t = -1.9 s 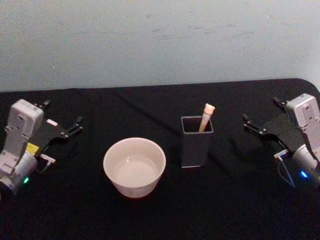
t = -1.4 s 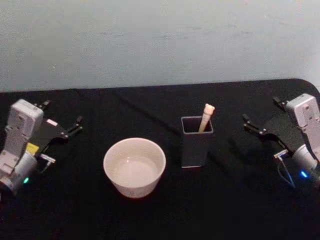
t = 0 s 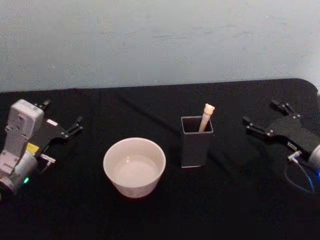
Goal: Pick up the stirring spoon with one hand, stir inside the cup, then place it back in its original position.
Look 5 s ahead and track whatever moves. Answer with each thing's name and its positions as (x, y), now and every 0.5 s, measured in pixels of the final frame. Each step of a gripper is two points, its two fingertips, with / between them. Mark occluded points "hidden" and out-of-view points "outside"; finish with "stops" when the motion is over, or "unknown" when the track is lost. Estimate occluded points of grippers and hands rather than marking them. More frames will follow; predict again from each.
robot's right gripper: (246, 120)/(273, 105) (226, 136)/(249, 117) (206, 126)/(228, 108) (198, 116)/(220, 102) (196, 112)/(218, 99) (196, 113)/(218, 100) (196, 112)/(218, 100) (198, 111)/(215, 101) (203, 108)/(211, 103) stops

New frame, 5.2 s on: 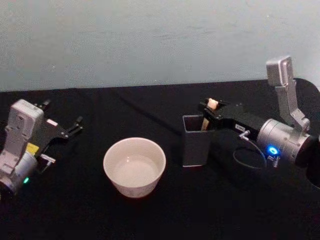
metal spoon with cream bear handle: (204, 127) (204, 111) (205, 95) (198, 77) (170, 97) (155, 127) (148, 147) (136, 158) (126, 150) (135, 137) (150, 142)
robot's right gripper: (203, 105)/(208, 102) (203, 91)/(208, 88) (209, 66)/(214, 63) (203, 46)/(209, 43) (174, 66)/(179, 63) (153, 98)/(158, 94) (143, 122)/(147, 117) (128, 136)/(132, 131) (115, 129)/(120, 123) (125, 110)/(130, 105) (145, 117)/(150, 112)

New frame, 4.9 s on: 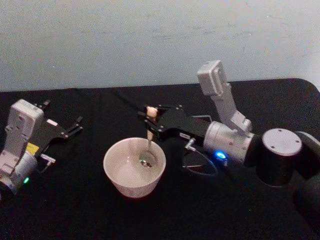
metal spoon with cream bear handle: (150, 139) (150, 158) (133, 166) (125, 155) (135, 136) (147, 144) (149, 155) (135, 161) (130, 152) (142, 150) (154, 149)
robot's right gripper: (141, 113)/(146, 108) (146, 136)/(150, 130) (124, 148)/(128, 142) (116, 133)/(121, 127) (126, 112)/(131, 108) (143, 117)/(148, 112) (143, 135)/(148, 130) (125, 141)/(130, 135) (121, 125)/(126, 120) (133, 115)/(138, 111) (146, 126)/(151, 121)

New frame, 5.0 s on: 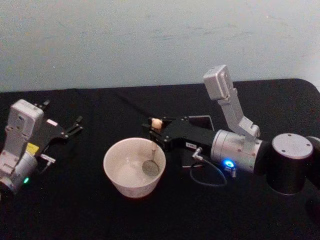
metal spoon with cream bear handle: (154, 149) (142, 161) (127, 159) (131, 145) (144, 144) (147, 153) (141, 152) (142, 145) (146, 136) (156, 120) (172, 97)
robot's right gripper: (146, 126)/(151, 121) (135, 140)/(139, 135) (118, 137)/(122, 132) (123, 120)/(128, 116) (138, 119)/(143, 115) (139, 131)/(144, 127) (134, 126)/(138, 121) (134, 119)/(139, 116) (140, 109)/(145, 105) (153, 92)/(158, 90) (172, 65)/(178, 64)

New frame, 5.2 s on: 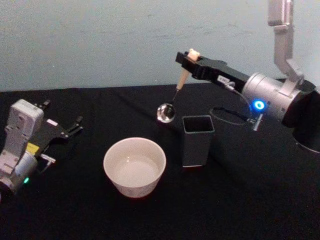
metal spoon with cream bear handle: (178, 88) (191, 91) (204, 95) (210, 101) (205, 112) (201, 124) (200, 128) stops
robot's right gripper: (181, 57)/(187, 56) (204, 52)/(209, 52) (220, 60)/(225, 59) (214, 71)/(219, 70) (206, 85)/(211, 83) (200, 100)/(206, 98) (198, 108)/(203, 106) (197, 111)/(202, 109) (197, 111)/(203, 109) (197, 111)/(203, 109) (192, 112)/(206, 107)

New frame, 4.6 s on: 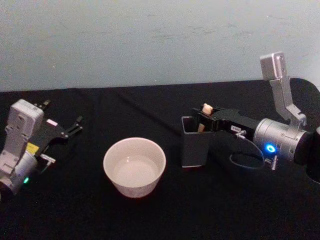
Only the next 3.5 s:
robot's right gripper: (197, 111)/(203, 109) (191, 113)/(207, 107) (188, 114)/(210, 106) (201, 78)/(226, 72) (221, 79)/(251, 73) (218, 112)/(246, 103) stops

